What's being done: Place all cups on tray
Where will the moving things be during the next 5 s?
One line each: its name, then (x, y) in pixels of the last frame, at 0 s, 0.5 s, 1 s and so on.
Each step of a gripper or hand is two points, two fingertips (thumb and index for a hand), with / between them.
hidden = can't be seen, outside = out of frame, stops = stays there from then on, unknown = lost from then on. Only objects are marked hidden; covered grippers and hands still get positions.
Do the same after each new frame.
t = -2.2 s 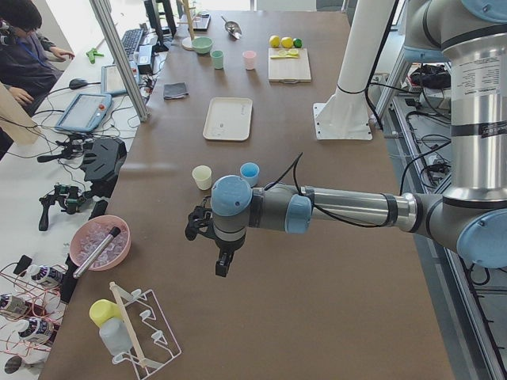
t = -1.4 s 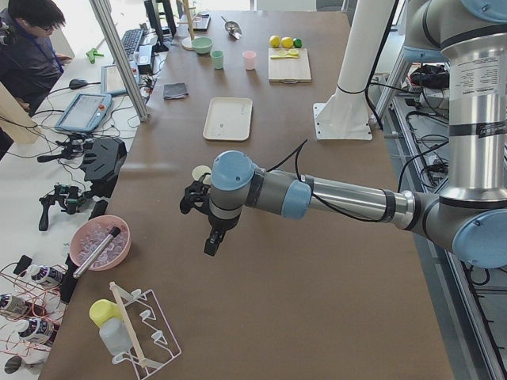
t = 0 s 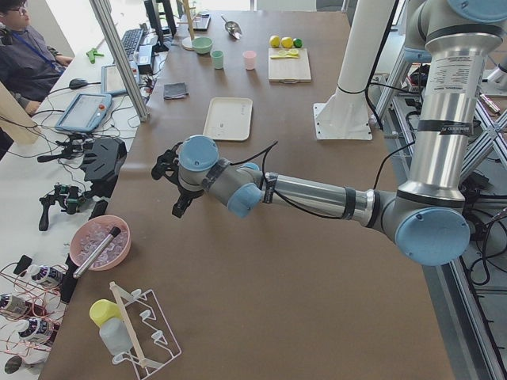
cream cup: hidden hidden (202, 177) (202, 177) hidden hidden (217, 120) (216, 120) stops
hand on the left: (36, 104)/(34, 111) (44, 87)/(44, 92) (53, 71)/(56, 75) (70, 63)/(74, 67) stops
hand on the right: (65, 65)/(72, 63) (64, 55)/(67, 57) (63, 47)/(62, 53) (65, 55)/(67, 61) (65, 56)/(67, 61) (64, 54)/(66, 60) (55, 40)/(56, 47) (48, 29)/(48, 33) (45, 21)/(43, 18) (43, 16)/(39, 8) (43, 16)/(39, 8)
robot's left gripper: (182, 207)/(196, 185) (185, 191)/(195, 171) (193, 187)/(201, 168) (196, 190)/(203, 175) (201, 185)/(203, 182) (198, 162)/(198, 161) (210, 132)/(210, 132) (213, 129)/(213, 128) (212, 132)/(215, 123) (200, 130)/(205, 115) (179, 148)/(188, 131)
robot's right gripper: (245, 0)/outside (238, 12)/(240, 5) (238, 14)/(240, 7) (238, 14)/(240, 8) (238, 14)/(241, 8) (238, 14)/(241, 8) (239, 15)/(242, 8) (239, 15)/(242, 8) (239, 16)/(242, 9) (240, 23)/(243, 16) (246, 39)/(248, 30)

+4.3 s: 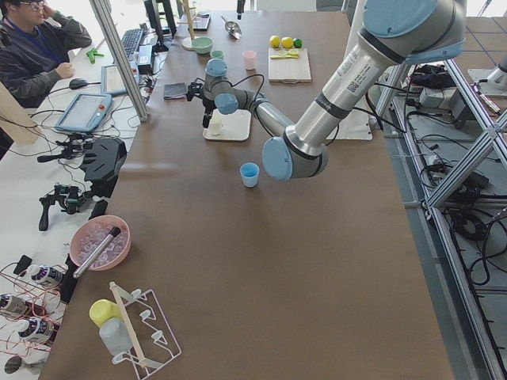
pink cup: (250, 59) (250, 59) (250, 59) (250, 59) (247, 64) (243, 72) (238, 81) (237, 88) (236, 93) (236, 99) (236, 99)
hand on the right: (43, 16)/(40, 8) (43, 16)/(39, 8) (43, 16)/(39, 9) (43, 16)/(39, 9) (43, 16)/(39, 8) (42, 15)/(38, 8) (41, 14)/(37, 7) (42, 12)/(37, 5) (43, 9)/(37, 3) stops
robot's left gripper: (206, 128)/(210, 114) (186, 140)/(194, 124) (172, 158)/(183, 142) (172, 164)/(183, 147) (172, 164)/(184, 147) (169, 166)/(180, 149) (161, 176)/(175, 159) (162, 179)/(175, 162) (163, 179)/(177, 162) (192, 187)/(202, 168) (231, 181)/(237, 162)
robot's right gripper: (240, 19)/(242, 13) (244, 34)/(247, 26) (248, 49)/(248, 41) (248, 56)/(248, 49) (249, 57)/(249, 55) (244, 64)/(245, 64) (240, 77)/(240, 77) (239, 90)/(239, 90) (233, 87)/(238, 81) (221, 65)/(227, 57) (218, 44)/(221, 36)

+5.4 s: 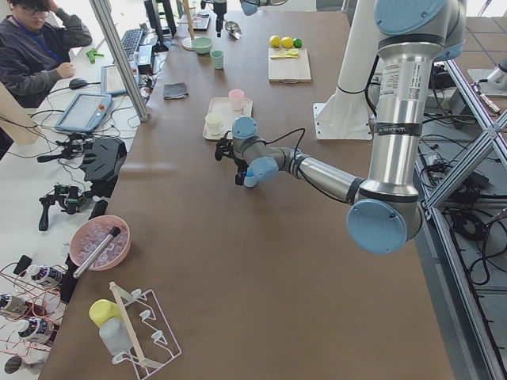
blue cup: (250, 174) (250, 174) (248, 160) (245, 144) (244, 136) (242, 129) (241, 123) (241, 123) hidden hidden hidden
robot's left gripper: (240, 183)/(246, 165) (243, 190)/(250, 173) (245, 183)/(248, 177) (243, 156)/(244, 156) (238, 131)/(239, 130) (238, 125)/(238, 125) (231, 128)/(234, 119) (208, 131)/(214, 115) (192, 152)/(201, 135) stops
robot's right gripper: (220, 37)/(221, 29) (220, 37)/(222, 29) (220, 37)/(222, 29) (221, 37)/(222, 29) (222, 37)/(224, 29) (222, 37)/(224, 29) (222, 39)/(223, 31) (221, 44)/(222, 36) (219, 48)/(221, 41) (221, 55)/(222, 49) (222, 57)/(222, 56)

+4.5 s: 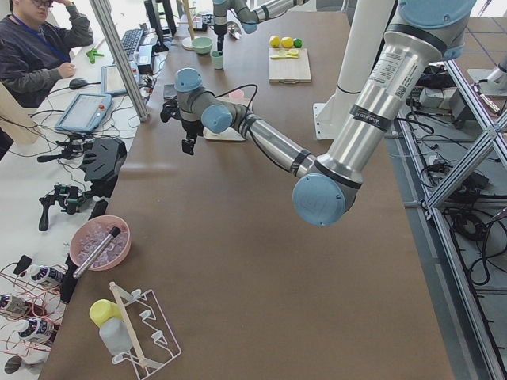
green cup: (217, 59) (216, 67) (214, 75) (213, 83) (214, 90) (215, 97) stops
robot's left gripper: (191, 154)/(200, 137) (191, 155)/(200, 137) (192, 155)/(201, 138) (192, 155)/(201, 138) (192, 155)/(201, 138) (193, 155)/(202, 138) (194, 157)/(203, 140) (193, 185)/(205, 169) (193, 209)/(204, 191) (179, 239)/(194, 217) (192, 268)/(206, 242)
robot's right gripper: (221, 55)/(222, 48) (222, 57)/(222, 56) (215, 62)/(215, 62) (217, 83)/(217, 82) (220, 92)/(220, 91) (212, 86)/(217, 80) (215, 61)/(218, 54) (235, 28)/(236, 21) (258, 19)/(260, 12) (262, 18)/(263, 11) (263, 13)/(264, 6)

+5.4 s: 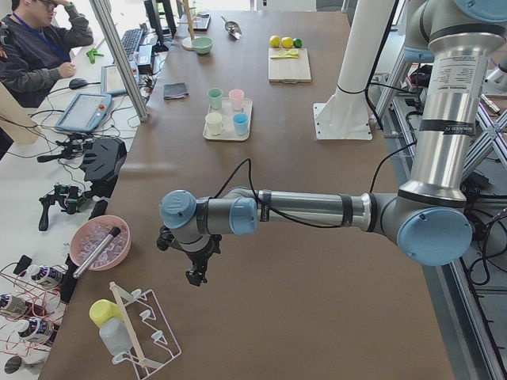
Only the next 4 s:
robot's left gripper: (206, 281)/(218, 255) (215, 281)/(227, 254) (203, 273)/(216, 245) (199, 265)/(214, 238) stops

